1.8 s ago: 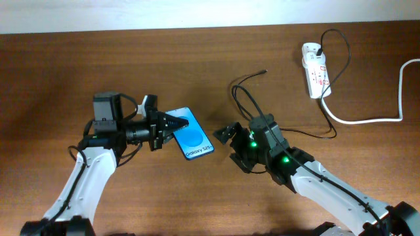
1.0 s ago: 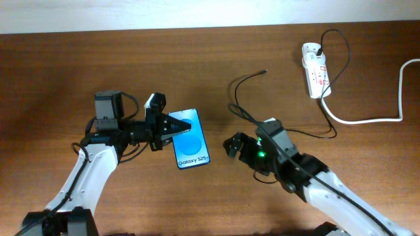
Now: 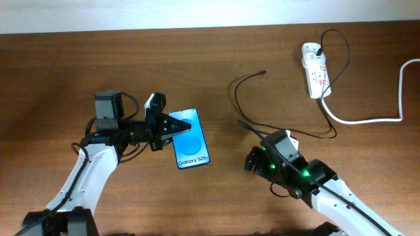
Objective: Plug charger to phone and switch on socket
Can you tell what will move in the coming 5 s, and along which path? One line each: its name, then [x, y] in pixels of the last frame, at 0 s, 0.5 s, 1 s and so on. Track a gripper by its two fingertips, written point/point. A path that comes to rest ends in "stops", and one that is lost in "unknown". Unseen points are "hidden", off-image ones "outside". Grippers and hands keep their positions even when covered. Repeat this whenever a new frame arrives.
robot's right gripper: [248, 159]/[275, 172] [248, 160]/[275, 173] [248, 160]/[275, 173] [248, 160]/[275, 173] [248, 160]/[275, 173] [248, 160]/[275, 172] [244, 156]/[271, 168] [260, 115]/[284, 135] [255, 75]/[274, 96] [257, 58]/[265, 75] [253, 68]/[259, 82]

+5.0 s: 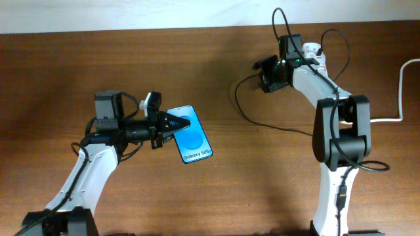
blue-screen Galaxy phone: [190, 134] [190, 134] [190, 134] [190, 134] [188, 132] [184, 128] [184, 128] [181, 118] [178, 110] [178, 113] [178, 114]
black charging cable: [302, 100] [302, 100] [302, 100] [303, 102] [305, 107] [307, 114] [306, 117] [301, 119] [291, 123] [282, 122] [278, 121]
robot's left gripper: [189, 124]/[189, 124] [189, 124]/[189, 124] [189, 124]/[189, 124] [189, 124]/[189, 124] [189, 118]/[189, 118] [184, 117]/[184, 117] [184, 117]/[184, 117] [184, 112]/[183, 112] [177, 99]/[177, 99] [178, 103]/[178, 103] [178, 103]/[178, 102]
robot's right gripper: [253, 68]/[259, 82] [251, 66]/[256, 77] [251, 69]/[254, 76] [254, 74]/[254, 74] [247, 90]/[247, 90] [248, 120]/[248, 120] [242, 137]/[242, 137] [262, 162]/[262, 162] [230, 177]/[230, 177] [205, 177]/[205, 177] [199, 167]/[199, 167]

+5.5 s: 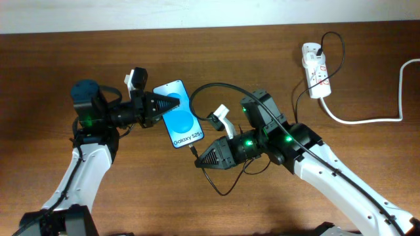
robot's right gripper: [197, 165]/[197, 164] [196, 167]/[196, 166] [196, 166]/[196, 166] [195, 165]/[196, 165] [195, 164]/[195, 164] [194, 162]/[194, 162] [194, 161]/[194, 161] [195, 161]/[195, 161] [198, 156]/[198, 156] [195, 158]/[195, 158] [194, 159]/[194, 159]

